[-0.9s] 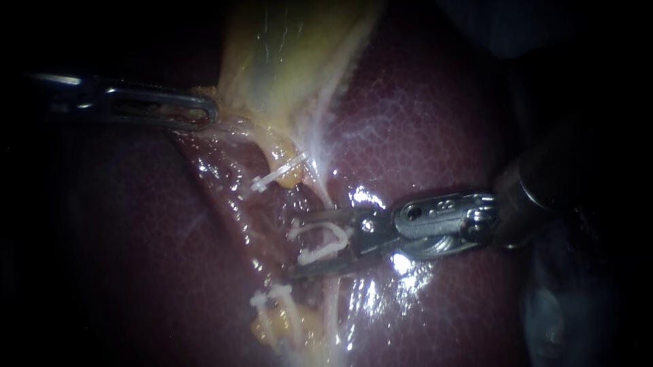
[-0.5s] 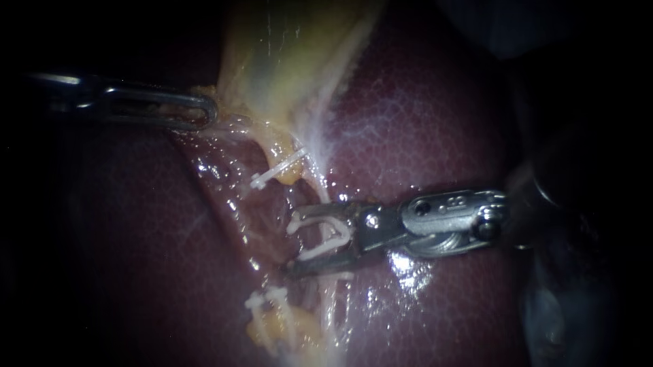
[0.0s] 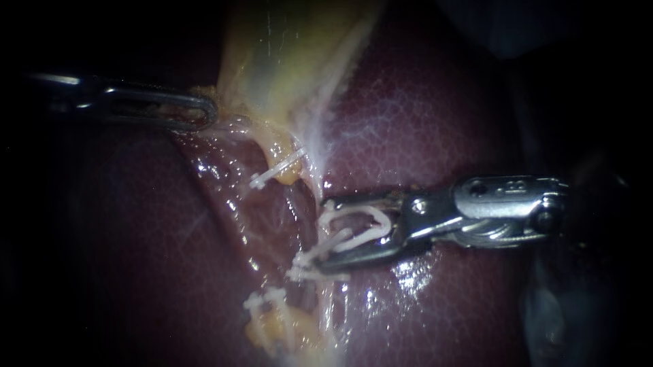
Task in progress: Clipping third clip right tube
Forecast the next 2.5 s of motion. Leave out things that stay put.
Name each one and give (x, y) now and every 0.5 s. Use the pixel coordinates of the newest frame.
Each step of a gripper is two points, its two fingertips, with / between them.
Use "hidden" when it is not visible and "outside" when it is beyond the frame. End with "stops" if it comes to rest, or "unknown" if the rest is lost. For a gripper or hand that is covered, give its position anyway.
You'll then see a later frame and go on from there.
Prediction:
white surgical clip: (356, 228) (363, 208) (337, 205) (311, 203) (311, 195) (310, 195)
right gripper: (322, 205)/(311, 267) (335, 191)/(325, 239) (306, 191)/(303, 232) (276, 192)/(280, 226) (274, 181)/(279, 215) (274, 188)/(276, 209)

